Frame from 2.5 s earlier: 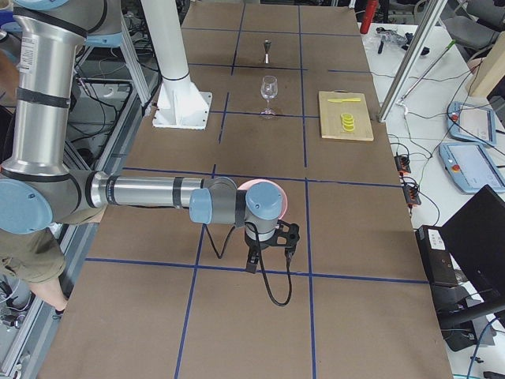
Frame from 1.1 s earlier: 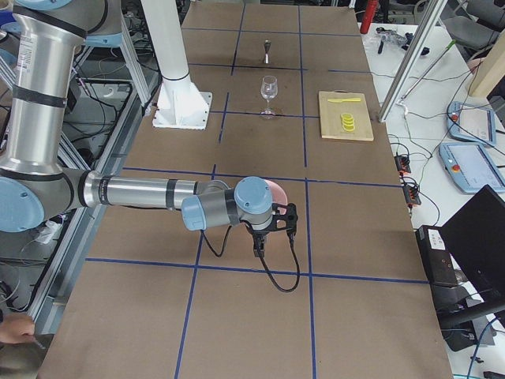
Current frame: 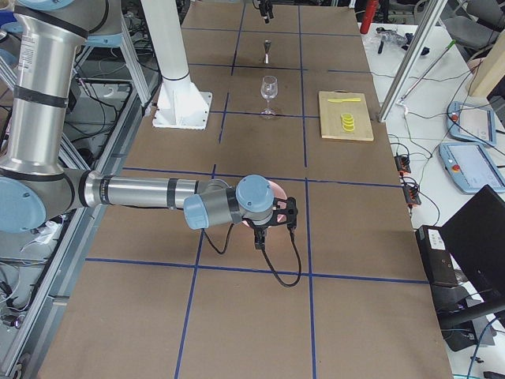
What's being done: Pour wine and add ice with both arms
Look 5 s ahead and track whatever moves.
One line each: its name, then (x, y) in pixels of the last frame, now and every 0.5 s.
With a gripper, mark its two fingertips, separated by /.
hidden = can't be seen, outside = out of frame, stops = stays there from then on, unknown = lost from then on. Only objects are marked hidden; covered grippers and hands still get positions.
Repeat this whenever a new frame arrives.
robot's left gripper: (271, 24)/(267, 28) (258, 37)/(255, 41) (248, 48)/(248, 53) (252, 51)/(252, 56) (258, 48)/(258, 55) (263, 50)/(262, 58) (265, 52)/(265, 60) (266, 54)/(266, 61) (267, 54)/(267, 61) stops

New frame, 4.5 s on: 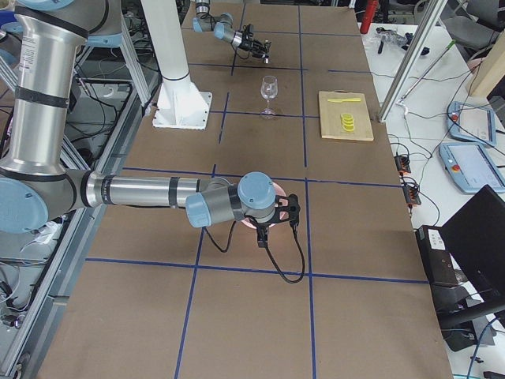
steel jigger: (267, 52) (269, 52) (271, 52) (273, 52) (274, 56) (273, 57) (271, 60) (268, 62) stops
robot's left gripper: (268, 55)/(268, 60) (269, 56)/(269, 58) (273, 53)/(273, 55) (276, 56)/(275, 58) (277, 61)/(276, 63) (277, 61)/(275, 65) (269, 71)/(267, 74) (268, 73)/(265, 76) (273, 70)/(270, 73) stops

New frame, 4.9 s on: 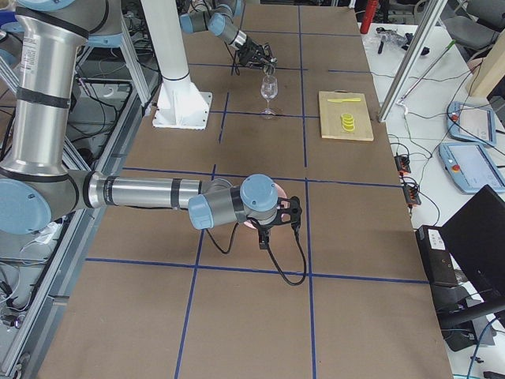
steel jigger: (269, 65) (271, 63) (273, 61) (274, 59) (274, 53) (273, 48) (272, 41) (269, 45) stops
robot's left gripper: (275, 68)/(272, 71) (276, 67)/(273, 70) (278, 65)/(275, 68) (280, 60)/(277, 64) (278, 58)/(276, 61) (275, 51)/(274, 53) (275, 45)/(274, 47) (271, 52)/(270, 53) stops

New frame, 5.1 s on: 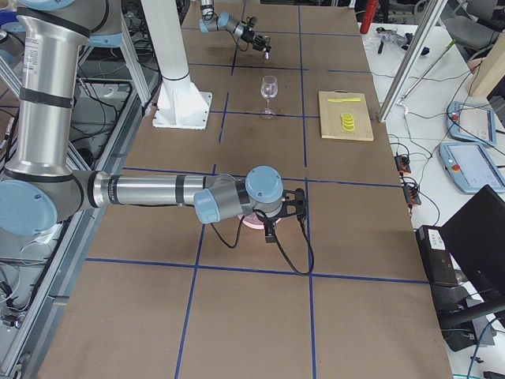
clear ice cube: hidden hidden hidden (251, 212) (251, 212) (251, 212) (251, 212) (251, 212) (252, 198) (257, 157) (261, 117)
robot's left gripper: (270, 52)/(268, 56) (268, 53)/(265, 58) (261, 49)/(257, 54) (256, 42)/(249, 49) (259, 30)/(250, 37) (267, 21)/(260, 27) (274, 18)/(270, 22) (278, 16)/(274, 20) (279, 13)/(274, 18) (281, 12)/(276, 16) (286, 12)/(282, 17)
robot's right gripper: (269, 208)/(271, 235) (270, 208)/(271, 235) (271, 206)/(271, 232) (272, 202)/(273, 228) (275, 185)/(272, 208) (269, 184)/(263, 205) (262, 193)/(255, 212) (257, 200)/(252, 215) (257, 202)/(255, 208) (270, 171)/(268, 177) (281, 116)/(279, 121)

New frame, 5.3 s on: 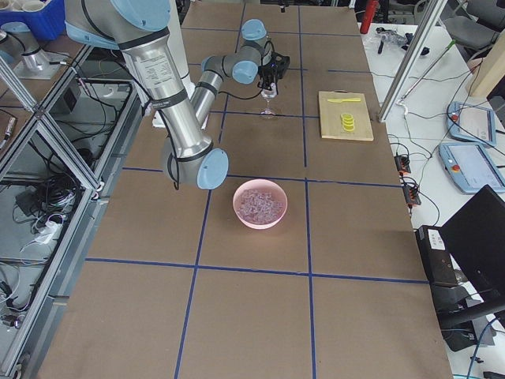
clear ice cube: (264, 88) (263, 82) (261, 76) (262, 84) (265, 89) (268, 92) stops
robot's left gripper: (286, 11)/(283, 16) (286, 11)/(283, 16) (286, 11)/(283, 16) (286, 11)/(283, 16) (287, 11)/(283, 16) (287, 10)/(283, 16) (286, 9)/(282, 15) outside/(280, 7) stops
robot's right gripper: (272, 86)/(270, 91) (268, 70)/(266, 75) (269, 70)/(266, 74) (274, 68)/(265, 83) (287, 102)/(279, 119) (301, 159)/(299, 179) (295, 223)/(300, 248) (287, 242)/(295, 269) (288, 240)/(295, 268) stops

